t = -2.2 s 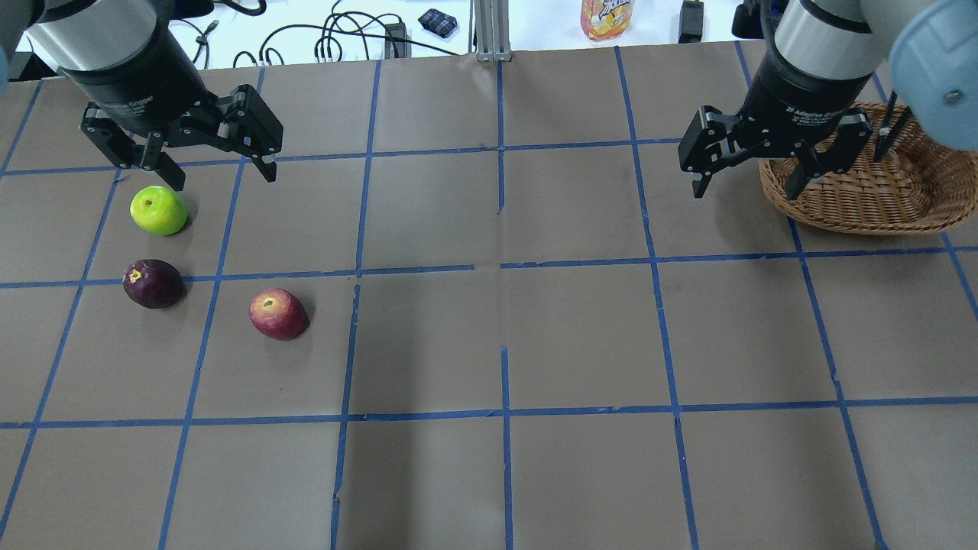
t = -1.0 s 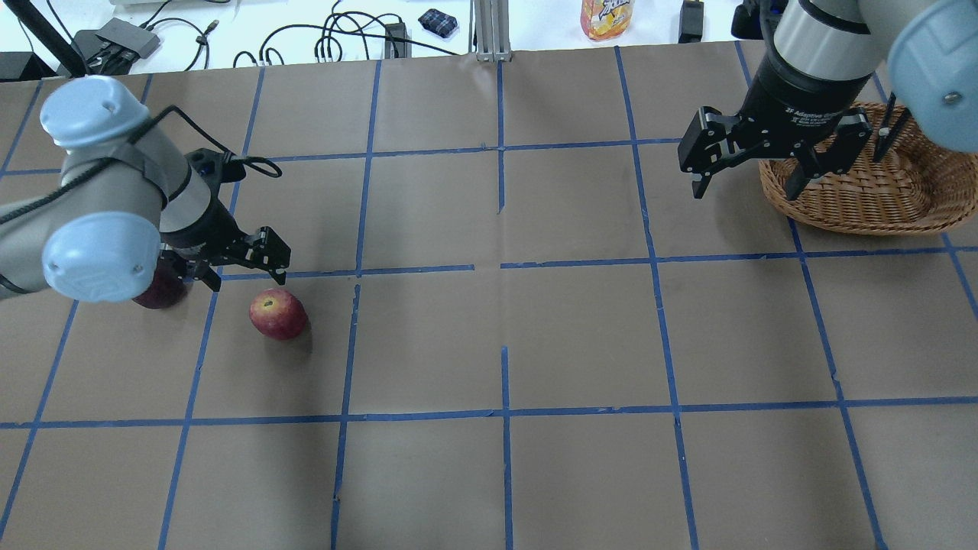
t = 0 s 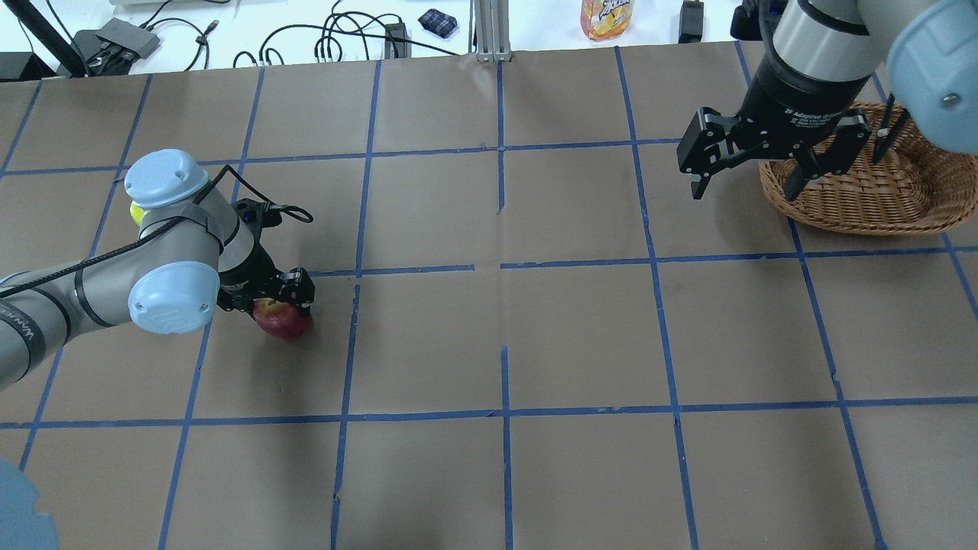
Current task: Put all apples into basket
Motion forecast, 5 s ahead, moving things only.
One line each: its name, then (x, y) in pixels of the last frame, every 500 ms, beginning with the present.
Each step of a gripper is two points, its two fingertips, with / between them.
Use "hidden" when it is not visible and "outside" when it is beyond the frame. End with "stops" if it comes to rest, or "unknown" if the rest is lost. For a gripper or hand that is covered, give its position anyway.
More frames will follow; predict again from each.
red apple: (281, 315) (352, 276) (459, 250) (488, 264) (489, 263) (489, 262) (489, 261) (489, 261) (489, 261) (488, 261) (547, 244)
dark purple apple: hidden (153, 283) hidden hidden hidden (153, 283) (153, 283) (153, 283) (155, 283) (158, 277) (202, 260)
robot's left gripper: (263, 316)/(308, 311) (328, 288)/(368, 271) (442, 258)/(483, 239) (465, 271)/(512, 250) (418, 214)/(470, 193) (228, 200)/(288, 194) (77, 249)/(135, 246) (95, 269)/(145, 263) (124, 277)/(171, 269) (134, 284)/(175, 278) (157, 257)/(193, 255)
robot's right gripper: (698, 193)/(783, 195) (698, 193)/(782, 195) (697, 194)/(782, 196) (699, 196)/(783, 198) (690, 194)/(772, 197) (616, 184)/(689, 190) (517, 213)/(579, 220) (476, 239)/(532, 246) (465, 248)/(519, 256) (464, 257)/(513, 264) (473, 244)/(516, 250)

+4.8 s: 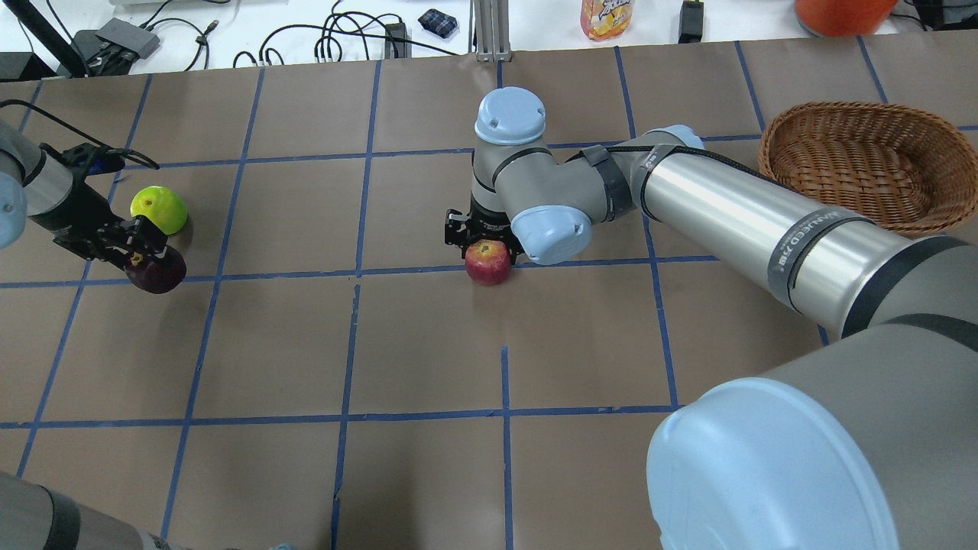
red apple: (487, 261) (637, 219) (787, 177) (909, 167) (931, 177) (922, 180) stops
dark purple apple: (156, 267) (270, 250) (385, 233) (462, 231) (485, 237) (493, 237) stops
robot's left gripper: (135, 269)/(171, 265) (204, 247)/(240, 244) (355, 226)/(393, 215) (444, 233)/(483, 221) (469, 241)/(509, 230) (449, 215)/(502, 201) (313, 159)/(370, 153) (156, 161)/(211, 156) (118, 188)/(168, 187) (129, 211)/(176, 210) (140, 215)/(179, 215)
robot's right gripper: (468, 256)/(511, 261) (516, 209)/(562, 216) (723, 152)/(775, 157) (889, 167)/(942, 163) (903, 176)/(953, 171) (894, 175)/(952, 170) (885, 148)/(946, 141) (719, 132)/(781, 131) (558, 175)/(620, 182) (491, 214)/(547, 224) (471, 223)/(525, 234)

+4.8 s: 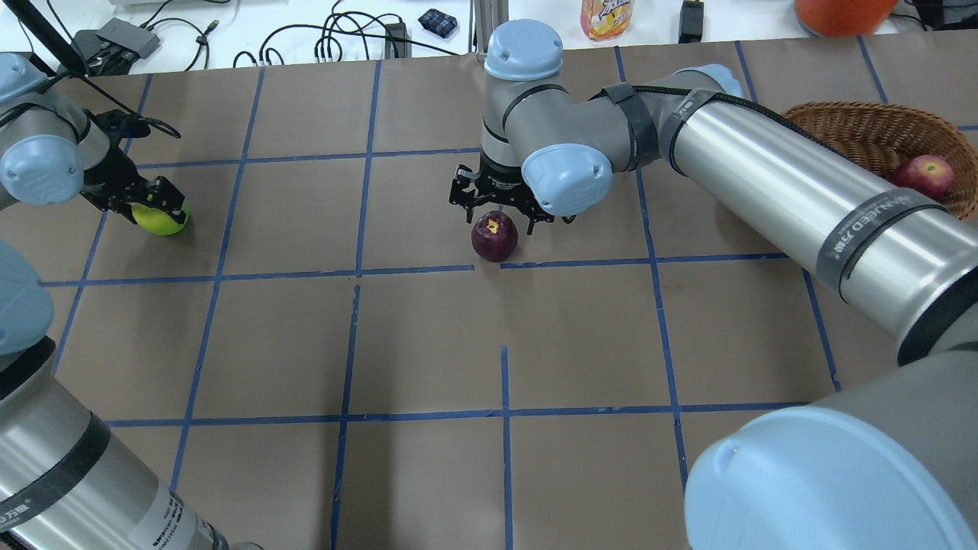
dark purple apple: (494, 235) (494, 235) (494, 231) (507, 213) (628, 162) (815, 134) (869, 159) (872, 174) stops
green apple: (159, 209) (186, 202) (244, 206) (319, 215) (406, 219) (491, 235) (499, 241) stops
robot's left gripper: (139, 219)/(182, 219) (150, 206)/(190, 207) (230, 224)/(272, 217) (300, 228)/(343, 217) (395, 226)/(437, 209) (474, 248)/(517, 232) (452, 228)/(504, 210) (330, 184)/(390, 172) (222, 167)/(295, 157) (189, 161)/(268, 152) (189, 166)/(269, 157)
robot's right gripper: (474, 220)/(528, 231) (470, 227)/(522, 238) (471, 234)/(521, 245) (480, 214)/(523, 223) (593, 145)/(641, 157) (787, 132)/(841, 134) (852, 159)/(903, 158) (849, 175)/(897, 176) (853, 163)/(912, 164) (801, 138)/(866, 140) (614, 151)/(677, 163)

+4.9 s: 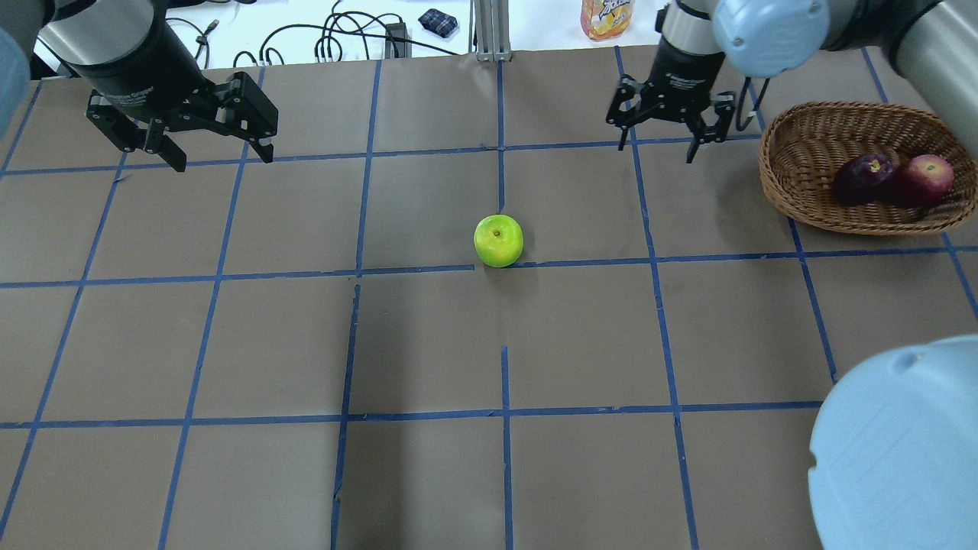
green apple: (498, 241) (498, 241) (498, 241) (498, 241) (498, 241) (502, 239) (565, 204) (628, 169) (690, 136) (745, 146) (800, 155)
robot's right gripper: (630, 147)/(693, 159) (528, 178)/(587, 193) (470, 210)/(524, 224) (469, 224)/(521, 237) (470, 229)/(521, 240) (472, 234)/(522, 245) (477, 238)/(521, 247) (523, 187)/(570, 199) (665, 134)/(718, 142) (762, 137)/(817, 141) (794, 151)/(848, 154)

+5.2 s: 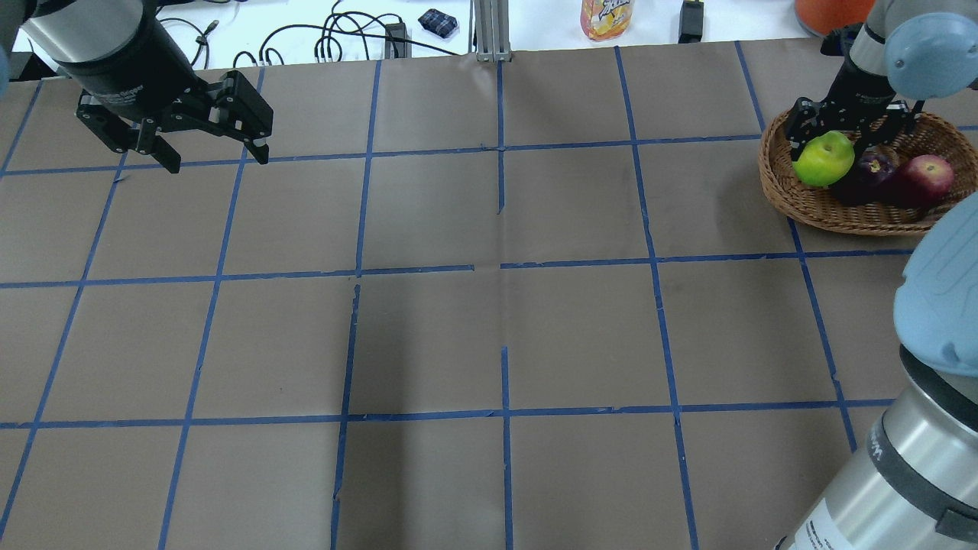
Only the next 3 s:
green apple: (824, 159) (814, 173) (808, 182) stops
robot's right gripper: (797, 157)/(850, 160) (802, 162)/(857, 166) (829, 141)/(896, 147) (784, 117)/(862, 127) (696, 147)/(781, 152) (692, 199)/(778, 205) (702, 193)/(790, 202)

